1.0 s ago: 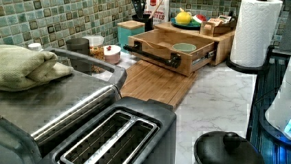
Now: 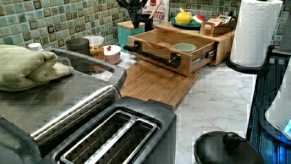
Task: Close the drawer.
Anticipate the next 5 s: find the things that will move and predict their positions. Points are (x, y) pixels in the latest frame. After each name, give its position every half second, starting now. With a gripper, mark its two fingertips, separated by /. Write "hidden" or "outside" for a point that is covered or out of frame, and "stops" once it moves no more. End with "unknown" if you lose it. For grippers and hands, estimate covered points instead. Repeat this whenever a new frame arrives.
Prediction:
wooden drawer with black handle: (171, 50) (171, 50) (171, 50) (171, 50) (171, 50) (172, 49) (176, 48) (182, 46) (190, 42) stops
light green bowl: (184, 49) (184, 49) (184, 49) (184, 49) (184, 49) (185, 49) (190, 47) (194, 45) hidden hidden hidden
black robot gripper: (135, 28)/(137, 28) (131, 48)/(134, 47) (135, 66)/(138, 65) (138, 66)/(141, 65) (139, 64)/(142, 63) (142, 61)/(145, 60) (148, 58)/(151, 58) (156, 55)/(159, 54) (168, 51)/(170, 50) (171, 49)/(174, 48) (171, 49)/(174, 48)

